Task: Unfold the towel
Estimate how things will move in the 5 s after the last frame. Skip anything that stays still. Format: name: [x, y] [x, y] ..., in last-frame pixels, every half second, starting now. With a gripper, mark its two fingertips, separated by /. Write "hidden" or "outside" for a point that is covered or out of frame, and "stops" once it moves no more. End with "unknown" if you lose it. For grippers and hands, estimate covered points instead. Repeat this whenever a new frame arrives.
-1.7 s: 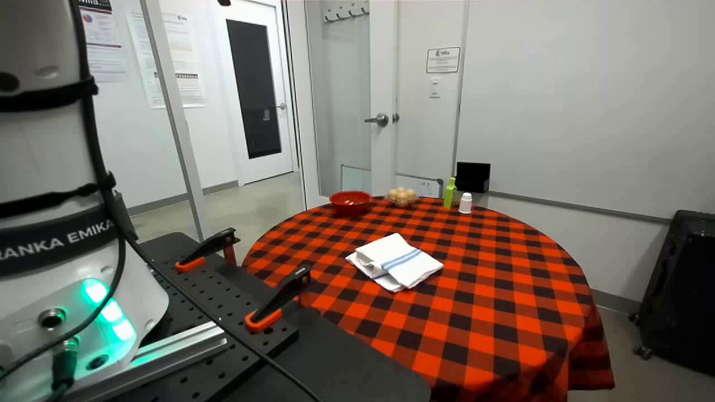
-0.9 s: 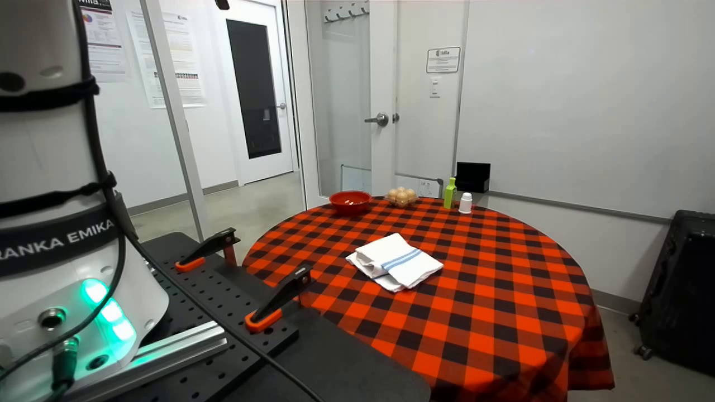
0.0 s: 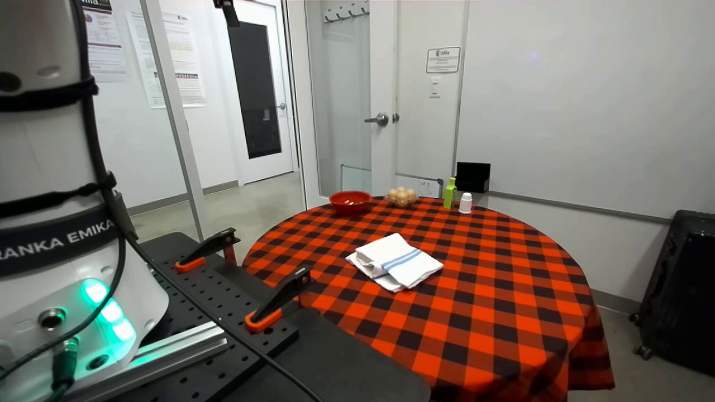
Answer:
gripper: outside/[239, 26] outside/[238, 26] outside/[238, 26] [253, 0]/[238, 27] [293, 58]/[276, 72] [327, 112]/[309, 119] [355, 164]/[331, 159] [370, 181]/[341, 173] [370, 181]/[341, 173] [385, 177]/[357, 163] [414, 208]/[385, 191]

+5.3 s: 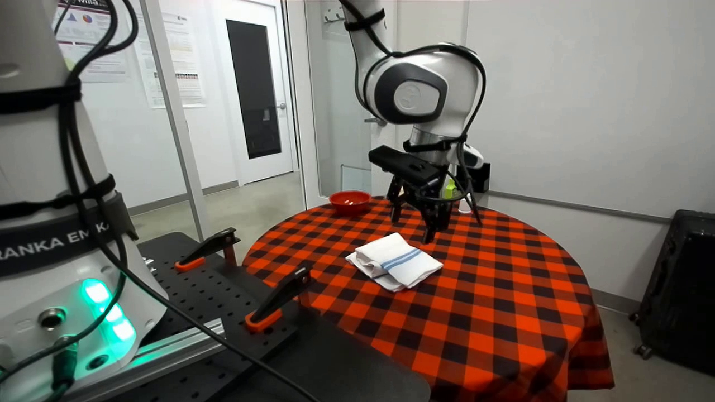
white towel with blue stripes: [394, 262] [394, 262] [394, 262] [394, 262] [394, 262] [393, 262] [403, 260] [414, 258] [428, 253] [506, 229] [612, 239]
gripper: [425, 242]/[396, 223] [431, 273]/[402, 252] [428, 281]/[402, 257] [427, 287]/[401, 263] [424, 293]/[399, 269] [419, 291]/[404, 276] [417, 280]/[416, 279] [458, 242]/[456, 241] [499, 199]/[497, 198] [590, 125]/[586, 126] outside

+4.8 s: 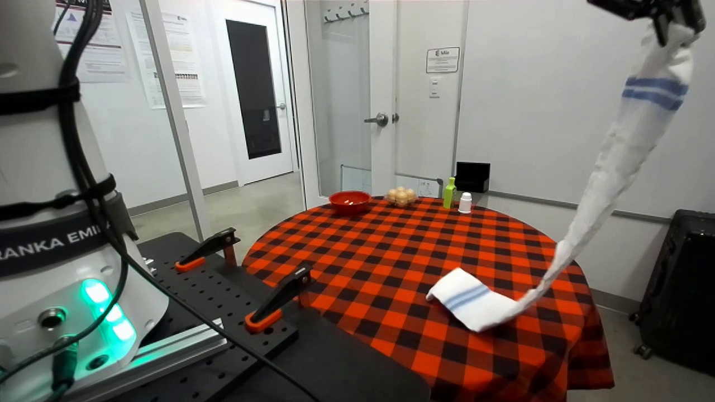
white towel with blue stripes: [577, 210] [654, 265] [683, 250] [605, 200] [556, 168] [518, 141] [520, 133] [533, 144] [487, 138] [504, 132] [534, 118]
gripper: [691, 43]/[685, 46] outside outside outside outside outside outside outside outside outside outside

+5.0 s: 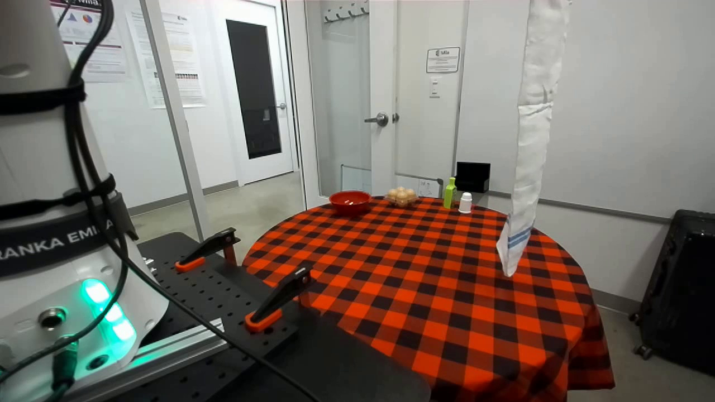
white towel with blue stripes: [534, 118] [542, 125] [568, 135] [487, 182] [453, 207] [435, 226] [418, 244] [412, 251] [404, 252] [399, 254] [402, 265]
gripper: outside outside outside [462, 44]/[461, 45] [419, 92]/[418, 92] [400, 117]/[399, 117] [363, 142]/[362, 142] [330, 162]/[328, 162] [312, 162]/[310, 162] [309, 167]/[303, 167] [313, 160]/[292, 161]

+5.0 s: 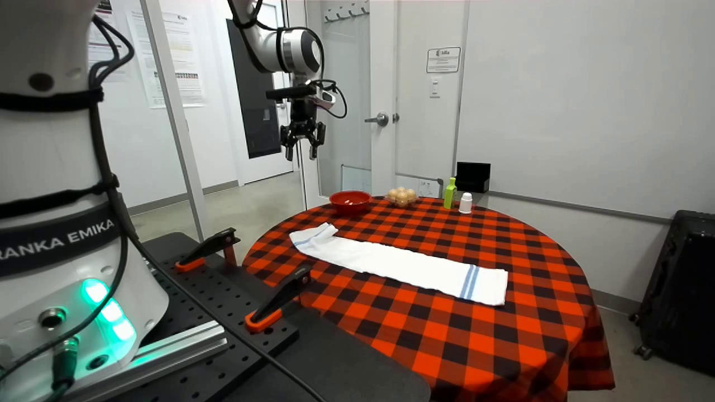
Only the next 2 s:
gripper: [313, 160]/[292, 161] [329, 147]/[304, 150] [375, 139]/[348, 147] [389, 144]/[358, 147] [402, 145]/[366, 148]

